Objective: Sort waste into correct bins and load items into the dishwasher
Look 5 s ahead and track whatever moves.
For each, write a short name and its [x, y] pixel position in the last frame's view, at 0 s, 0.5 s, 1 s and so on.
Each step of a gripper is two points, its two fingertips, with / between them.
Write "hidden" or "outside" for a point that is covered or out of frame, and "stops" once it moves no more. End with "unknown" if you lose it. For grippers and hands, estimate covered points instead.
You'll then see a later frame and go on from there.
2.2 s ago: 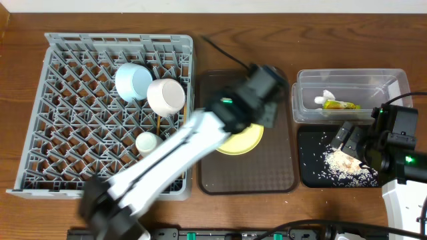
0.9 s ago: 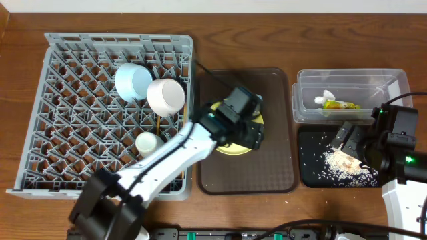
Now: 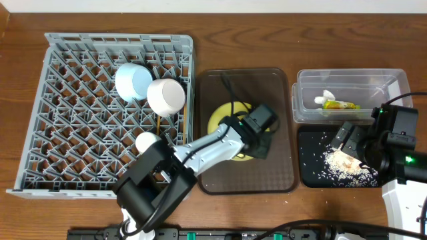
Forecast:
yellow plate: [236, 131] [243, 135] [249, 139] [250, 139] [243, 130] [197, 99] [165, 88] [166, 80] [169, 72] [167, 63] [167, 56]
left gripper: [254, 156]/[232, 138] [246, 151]/[230, 137] [239, 145]/[229, 136] [233, 139]/[227, 134] [229, 133]/[223, 129] [192, 115]/[187, 112] [159, 94]/[155, 93] [160, 82]/[155, 82] [162, 71]/[157, 71] [161, 62]/[155, 61] [161, 54]/[156, 53]

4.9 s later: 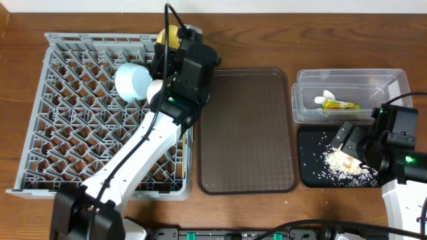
yellow plate: [167, 57] [164, 53] [157, 56] [149, 64] [149, 65] [153, 65] [146, 68] [140, 70] [145, 64] [151, 59] [151, 59]
left gripper: [161, 55]/[156, 55] [158, 50]/[152, 50] [153, 51]/[147, 49] [149, 55]/[145, 52] [139, 68]/[136, 61] [127, 63]/[125, 59] [130, 64]/[127, 60] [125, 68]/[123, 63] [124, 69]/[120, 61] [126, 69]/[121, 60] [128, 68]/[123, 59]

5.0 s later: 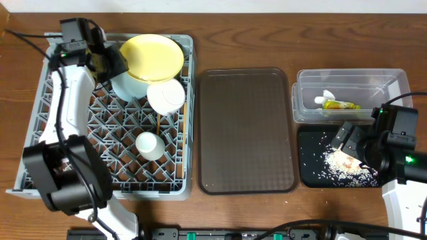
yellow plate: [151, 59] [153, 61] [121, 35] [165, 35] [171, 52] [172, 55] [174, 56] stops
left gripper: [128, 68]/[123, 59] [129, 67]/[127, 63] [101, 53]/[99, 49] [158, 44]/[153, 41] [169, 40]/[164, 39] [169, 45]/[163, 44] [172, 48]/[167, 47] [177, 50]/[171, 49] [192, 60]/[166, 47] [214, 97]/[177, 75] [222, 119]/[184, 97]

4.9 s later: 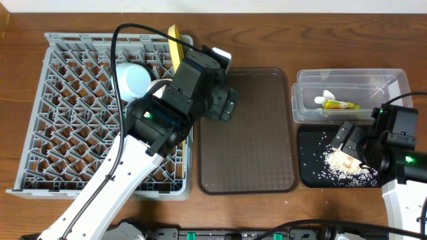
left gripper: [222, 119]/[184, 97] [222, 119]/[184, 97] [222, 119]/[184, 97] [222, 119]/[184, 97] [222, 119]/[184, 97] [222, 119]/[184, 97] [222, 119]/[184, 97] [221, 120]/[184, 98] [189, 136]/[142, 122] [114, 170]/[43, 174] [125, 139]/[72, 139]
right gripper: [336, 145]/[364, 164] [336, 145]/[364, 164] [336, 145]/[364, 165] [348, 119]/[390, 125] [330, 127]/[369, 126] [307, 138]/[344, 133] stops

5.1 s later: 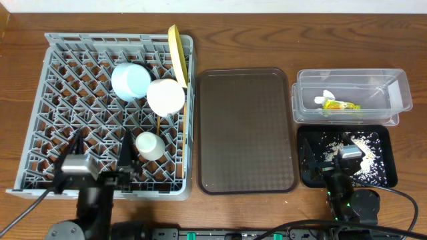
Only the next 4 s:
left gripper: [128, 131]/[80, 131] [140, 125]/[98, 123] [140, 127]/[106, 132] [143, 131]/[113, 138] [148, 131]/[117, 137] stops

